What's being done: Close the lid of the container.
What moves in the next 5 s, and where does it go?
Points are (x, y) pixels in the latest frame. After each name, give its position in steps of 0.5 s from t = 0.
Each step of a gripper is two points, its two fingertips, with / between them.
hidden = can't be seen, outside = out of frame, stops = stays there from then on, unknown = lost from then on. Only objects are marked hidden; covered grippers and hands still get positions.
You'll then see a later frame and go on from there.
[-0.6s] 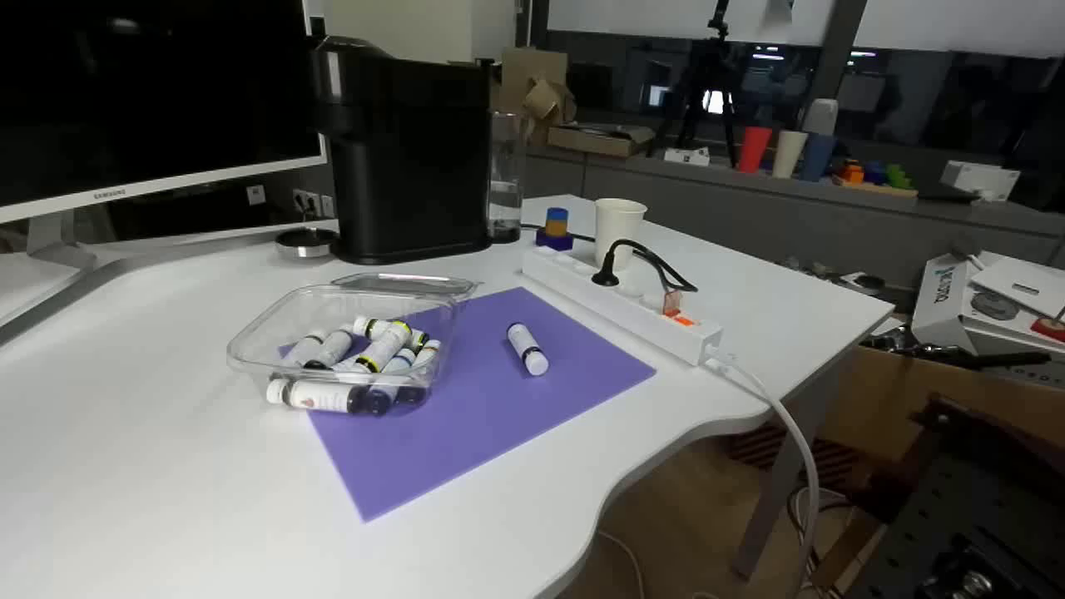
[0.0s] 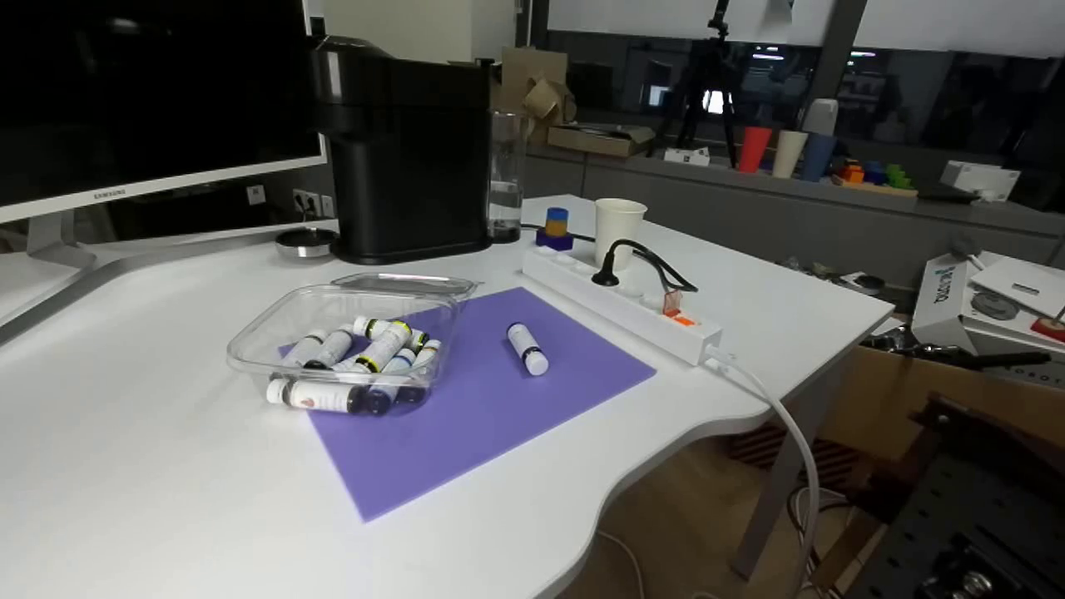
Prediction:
black robot gripper: outside outside (523, 44)/(597, 71) (530, 133)/(614, 159) (510, 155)/(593, 181) (516, 171)/(588, 202) (497, 212)/(565, 238) (463, 242)/(530, 267) (440, 260)/(507, 284) (424, 270)/(490, 292) (407, 271)/(473, 294)

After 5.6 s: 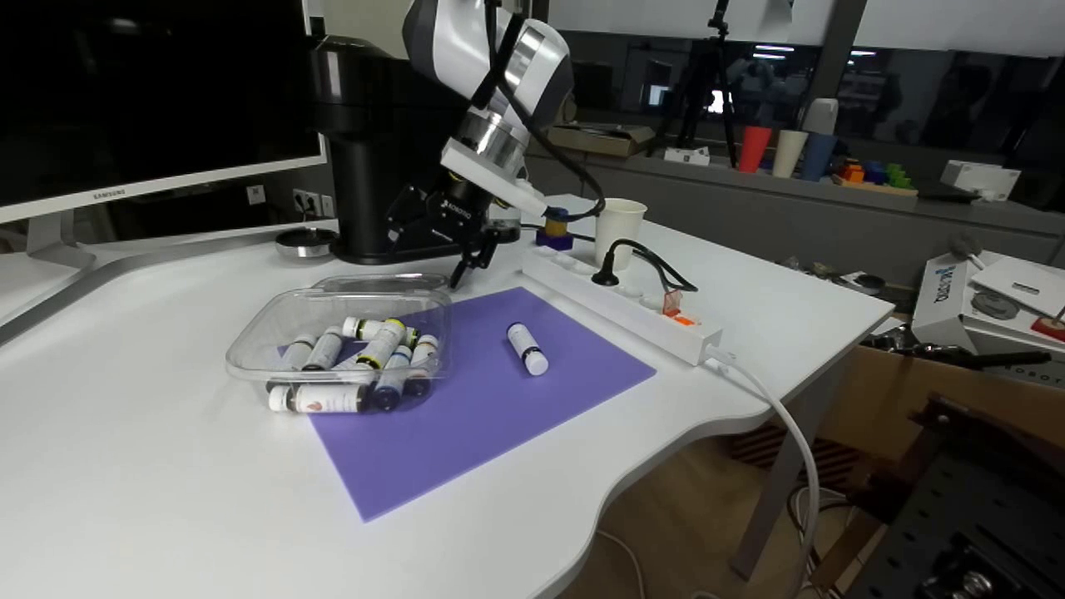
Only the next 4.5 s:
clear plastic lid: (379, 285) (365, 268) (357, 234) (352, 217) (343, 214) (332, 215) (314, 217) (291, 219) (321, 230) (338, 296)
black robot gripper: (388, 265)/(451, 289) (361, 242)/(424, 272) (365, 208)/(428, 248) (372, 201)/(428, 233) (369, 210)/(420, 226) (366, 217)/(410, 222) (355, 217)/(394, 216) (335, 209)/(373, 208) (329, 198)/(367, 202) (335, 191)/(376, 200)

